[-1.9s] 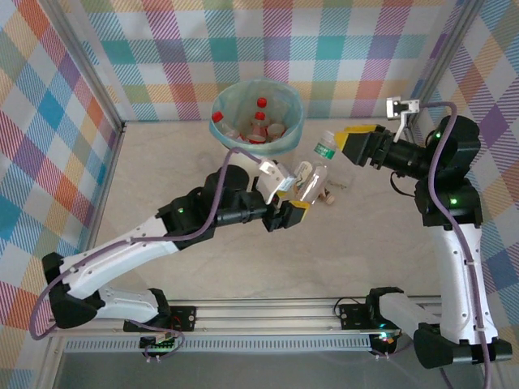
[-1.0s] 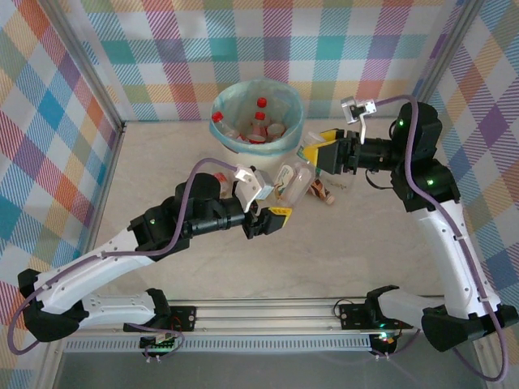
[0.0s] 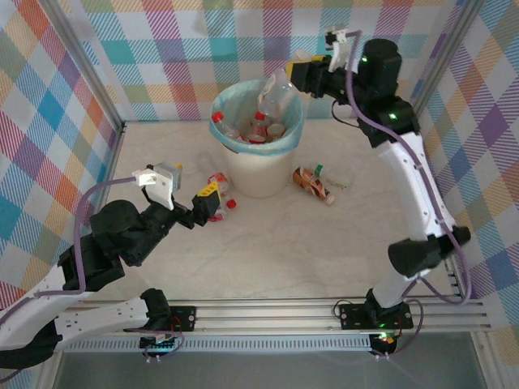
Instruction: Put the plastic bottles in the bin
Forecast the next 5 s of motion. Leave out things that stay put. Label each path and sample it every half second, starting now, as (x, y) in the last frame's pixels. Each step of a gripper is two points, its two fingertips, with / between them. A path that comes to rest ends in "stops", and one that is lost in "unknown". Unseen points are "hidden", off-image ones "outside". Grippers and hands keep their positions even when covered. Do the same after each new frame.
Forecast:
large clear bottle with white cap: (281, 88) (268, 110) (270, 119) (271, 127) stops
robot's left gripper: (185, 167)/(218, 183) (173, 174)/(208, 188) (172, 178)/(207, 190) (169, 179)/(204, 190) (170, 179)/(206, 190) (173, 181)/(210, 190) (167, 189)/(200, 185) (177, 217)/(199, 198) (178, 231)/(186, 204) (185, 227)/(187, 205) (185, 220)/(185, 210)
robot's right gripper: (288, 66)/(297, 63) (264, 89)/(275, 83) (263, 102)/(273, 97) (256, 109)/(271, 101) (248, 81)/(264, 72) (255, 97)/(270, 90) (284, 135)/(300, 127) (293, 150)/(311, 141) (294, 158)/(312, 149) stops

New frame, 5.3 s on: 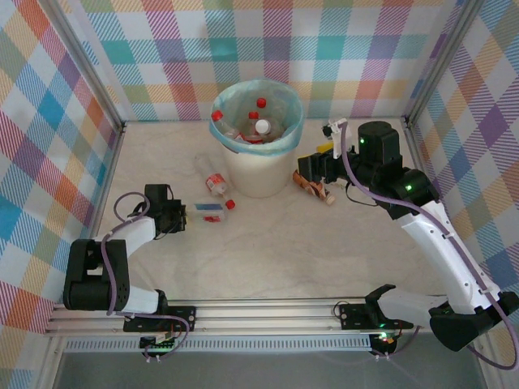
clear bottle with blue cap: (202, 212) (194, 195) (185, 176) (201, 182) (216, 187) (225, 172) (248, 131) (271, 104) (273, 110) stops
robot's left gripper: (184, 215)/(184, 212) (170, 204)/(170, 200) (151, 150)/(153, 148) (191, 159)/(194, 160) (210, 163)/(213, 164) (201, 154)/(210, 157) (159, 150)/(176, 150) (163, 158)/(181, 158) (164, 160)/(183, 159) (162, 166)/(182, 163) (165, 176)/(188, 169)
robot's right gripper: (298, 159)/(316, 150) (297, 156)/(315, 147) (260, 175)/(269, 161) (225, 202)/(231, 181) (212, 200)/(221, 182) (213, 188)/(221, 176) (250, 113)/(263, 102) (259, 106)/(272, 96) (259, 106)/(279, 92) (261, 108)/(278, 95) (264, 110)/(280, 100)

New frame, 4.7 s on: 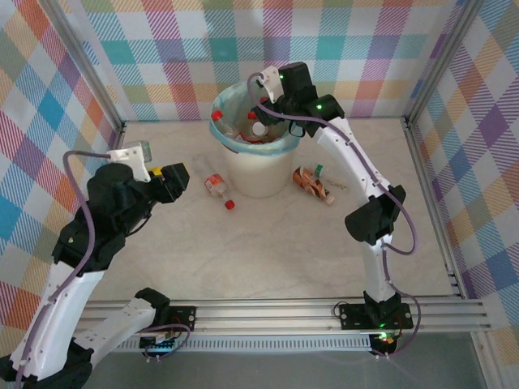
brown striped bottle: (313, 185) (313, 185) (313, 185) (313, 185) (313, 185) (313, 185) (312, 186) (310, 190) (306, 175) (302, 157) (298, 140)
robot's left gripper: (163, 168)/(183, 164) (165, 178)/(188, 170) (178, 181)/(200, 172) (189, 174)/(210, 167) (207, 168)/(231, 168) (203, 167)/(227, 167) (197, 172)/(222, 171) (194, 171)/(219, 170) (186, 172)/(212, 171) (183, 173)/(209, 171) (182, 170)/(208, 169)
robot's right gripper: (261, 109)/(279, 96) (262, 109)/(279, 99) (289, 109)/(309, 100) (318, 179)/(337, 173) (311, 177)/(327, 173) (302, 177)/(318, 174) (300, 180)/(315, 178) (299, 185)/(314, 184) (303, 186)/(316, 185) (316, 177)/(329, 176) (296, 129)/(307, 129)

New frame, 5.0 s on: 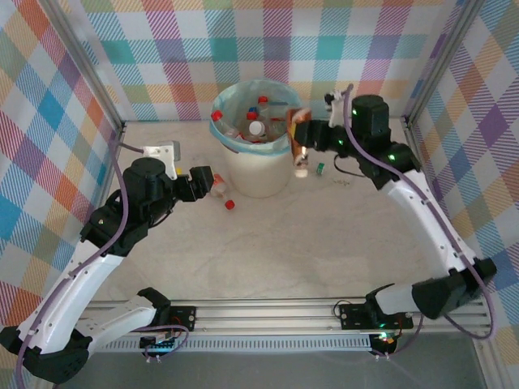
brown striped bottle: (298, 140) (269, 96) (257, 95) (238, 119) stops
robot's left gripper: (182, 170)/(208, 169) (173, 171)/(200, 169) (170, 171)/(197, 169) (172, 172)/(199, 170) (170, 173)/(197, 171) (170, 174)/(197, 172) (186, 171)/(211, 171) (254, 162)/(278, 178) (284, 180)/(304, 203) (283, 180)/(303, 203) (281, 182)/(300, 206)
robot's right gripper: (295, 128)/(307, 128) (267, 85)/(277, 92) (255, 80)/(267, 92) (249, 76)/(264, 85) (231, 77)/(240, 79) (226, 98)/(235, 100) (294, 96)/(312, 97) (356, 158)/(377, 175) (352, 163)/(364, 188) (347, 163)/(349, 189) (344, 163)/(342, 187)

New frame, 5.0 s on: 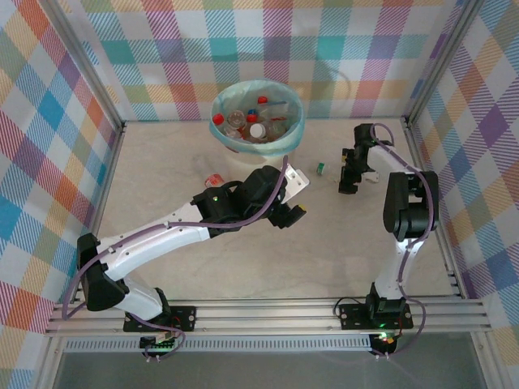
clear bottle with green neck band: (332, 173) (337, 168) (334, 159) (304, 125) (274, 92) (256, 78) (249, 87) (243, 97) (239, 105) stops
robot's left gripper: (281, 182)/(300, 206) (279, 181)/(299, 205) (262, 169)/(286, 192) (204, 154)/(237, 164) (161, 164)/(196, 164) (163, 174)/(196, 173) (162, 176)/(194, 175) (163, 178)/(196, 177) (163, 178)/(196, 177) (155, 178)/(186, 172) (176, 189)/(200, 176)
robot's right gripper: (344, 163)/(342, 187) (345, 169)/(343, 187) (352, 153)/(353, 170) (343, 125)/(352, 140) (304, 75)/(319, 81) (235, 78)/(250, 72) (229, 91)/(245, 81) (225, 97)/(247, 83) (225, 81)/(238, 73) (223, 95)/(240, 87) (267, 87)/(291, 77)

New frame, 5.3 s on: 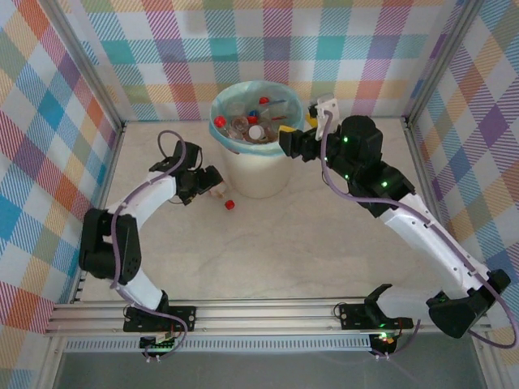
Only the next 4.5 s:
clear bottle with red cap and label: (213, 181) (212, 182) (202, 182) (217, 182) (237, 181) (257, 181) (256, 183) (256, 175) (261, 120) (261, 71)
robot's left gripper: (195, 195)/(215, 181) (206, 195)/(222, 183) (203, 195)/(215, 186) (164, 162)/(179, 155) (208, 164)/(221, 173) (246, 193)/(253, 207) (244, 196)/(251, 212) (242, 195)/(250, 214) (181, 165)/(212, 187) (177, 156)/(212, 165)
robot's right gripper: (282, 127)/(305, 117) (288, 133)/(312, 122) (288, 133)/(312, 123) (285, 133)/(308, 121) (284, 136)/(305, 118) (280, 147)/(297, 124) (265, 157)/(272, 140) (263, 160)/(267, 147) (276, 100)/(290, 85) (249, 57)/(269, 45)

